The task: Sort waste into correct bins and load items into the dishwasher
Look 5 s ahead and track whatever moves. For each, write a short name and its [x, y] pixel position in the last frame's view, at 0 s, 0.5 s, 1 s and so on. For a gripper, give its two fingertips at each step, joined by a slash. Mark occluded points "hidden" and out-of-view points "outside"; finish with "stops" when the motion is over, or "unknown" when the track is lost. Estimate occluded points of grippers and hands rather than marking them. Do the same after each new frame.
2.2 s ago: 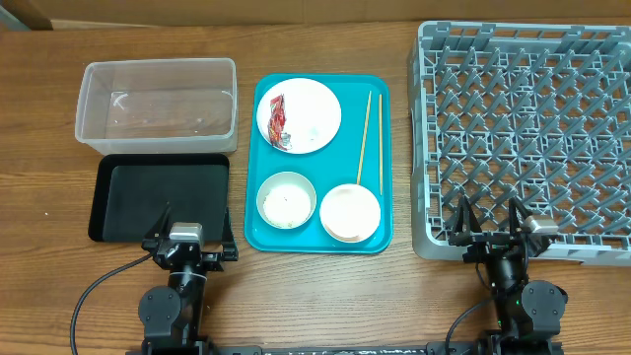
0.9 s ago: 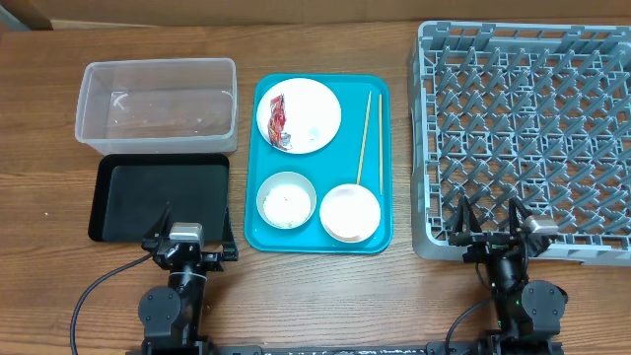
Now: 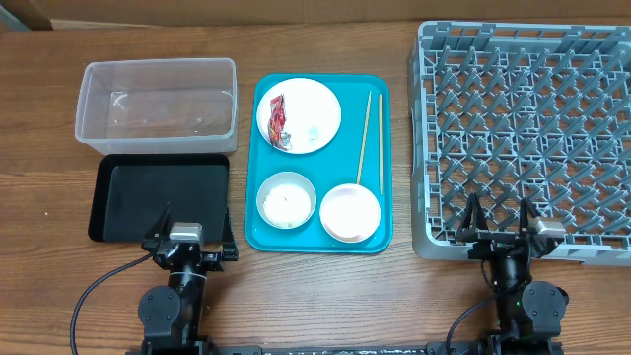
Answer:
white cup: [350, 211] [350, 211] [350, 211] [350, 211] [350, 211] [350, 211] [341, 187] [330, 157] [330, 147] [331, 144] [328, 142]
robot's left gripper: [172, 208]/[226, 210] [172, 207]/[225, 209] [158, 183]/[221, 193] [199, 109]/[251, 128] [279, 143]/[320, 154] [330, 181]/[356, 192] [330, 214]/[331, 214] [326, 161]/[326, 161] [321, 148]/[321, 148] stops
robot's right gripper: [474, 194]/[522, 199] [457, 200]/[504, 197] [460, 199]/[507, 195] [462, 161]/[512, 173] [445, 160]/[489, 172] [444, 164]/[488, 176] [444, 167]/[488, 180] [431, 147]/[462, 150] [347, 154]/[373, 143] [334, 158]/[348, 141] [336, 158]/[346, 144]

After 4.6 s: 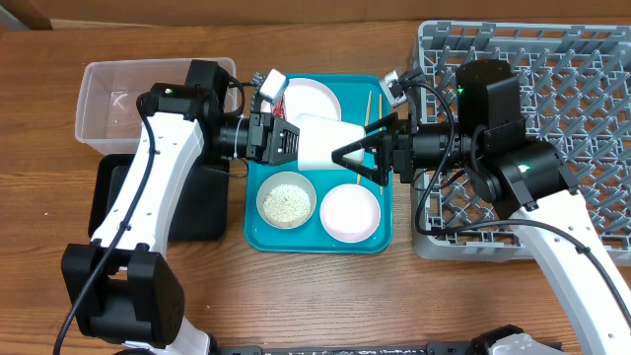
white cup: [330, 144] [327, 142] [379, 141] [424, 147] [445, 178] [465, 209] [469, 215] stops
crumpled white napkin: [305, 128] hidden hidden [305, 128] [305, 128] [305, 128] [305, 128] [305, 128] [305, 128] [305, 128] [224, 125]
robot's left gripper: [323, 146]/[323, 146] [322, 145]/[322, 145] [330, 149]/[329, 147] [330, 156]/[334, 152] [326, 158]/[335, 156] [325, 159]/[335, 157] [318, 155]/[334, 154] [291, 97]/[327, 104] [307, 131]/[327, 134] [308, 114]/[308, 114] [200, 99]/[214, 95]
robot's right gripper: [335, 157]/[347, 142] [335, 158]/[346, 142] [326, 162]/[336, 147] [449, 154]/[474, 163] [466, 196]/[499, 210] [448, 196]/[498, 217] [446, 154]/[492, 176] [460, 137]/[508, 162] [455, 146]/[504, 171] [454, 149]/[502, 175] [454, 153]/[503, 178]

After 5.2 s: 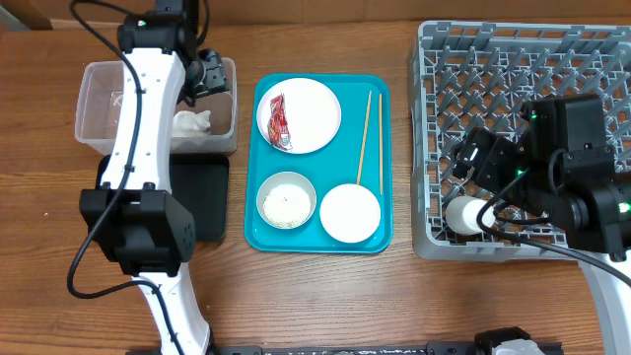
red wrapper: [278, 121] [278, 121] [278, 121] [278, 121] [273, 121] [250, 117] [227, 114] stops
robot's left gripper: [188, 95]/[221, 85] [287, 104]/[317, 108] [271, 131]/[293, 132] [267, 121]/[293, 122] [281, 126]/[281, 126] [219, 97]/[224, 96] [187, 117]/[217, 109] [247, 141]/[285, 143] [292, 190]/[320, 189] [304, 193]/[320, 192] [307, 194]/[307, 194]

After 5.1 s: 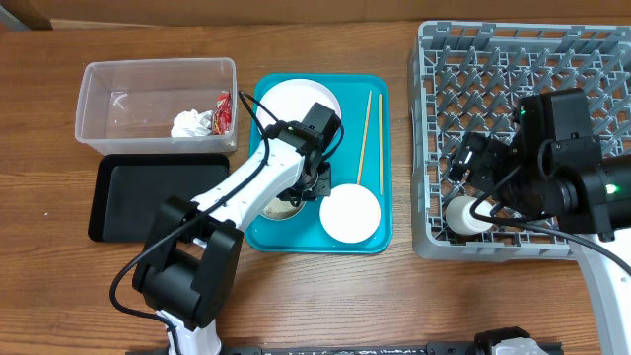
pale grey bowl: [279, 193] [258, 183] [225, 176] [203, 166] [200, 158] [204, 165] [208, 171] hidden hidden hidden [277, 188]
white rice: [279, 198] [256, 188] [218, 183] [194, 191] [190, 194] stops
robot's left gripper: [307, 194]/[307, 194] [299, 175]/[299, 175] [229, 170]/[229, 170] [196, 160]/[196, 160] [186, 155]/[186, 155] [188, 161]/[188, 161] [210, 161]/[210, 161] [328, 198]/[328, 198] [305, 192]/[305, 192] [276, 177]/[322, 188] [220, 153]/[283, 158]

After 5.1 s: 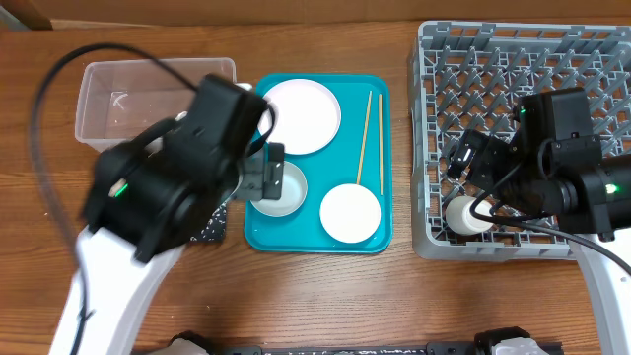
robot's left gripper: [201, 163]/[269, 167] [194, 139]/[264, 143] [168, 122]/[236, 136] [173, 186]/[234, 195] [180, 204]/[235, 209] [183, 207]/[237, 212] stops
robot's right gripper: [449, 158]/[501, 184] [449, 158]/[501, 184] [449, 158]/[501, 184] [449, 158]/[501, 184] [449, 158]/[501, 184] [449, 158]/[501, 184] [409, 143]/[456, 163] [341, 135]/[376, 139] [360, 138]/[381, 141] [351, 153]/[365, 154] [368, 159]/[368, 159]

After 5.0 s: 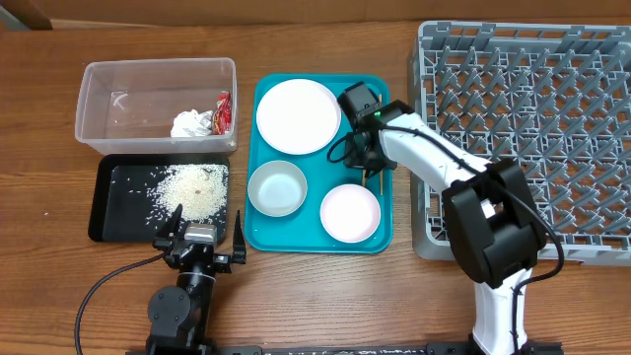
wooden chopstick: [366, 138] [412, 80] [424, 110] [430, 131] hidden hidden hidden hidden hidden hidden hidden
wooden chopstick: [381, 144] [381, 144] [381, 144] [381, 144] [381, 144] [382, 144] [382, 144] [406, 121] [441, 84] hidden hidden
robot's right gripper: [368, 159]/[368, 159] [413, 100]/[413, 100] [452, 114]/[452, 114] [384, 130]/[408, 127] [369, 155]/[388, 152] [366, 158]/[367, 157] [374, 147]/[388, 146] [376, 161]/[376, 161] [438, 92]/[438, 92] [428, 126]/[448, 126] [345, 174]/[384, 170]

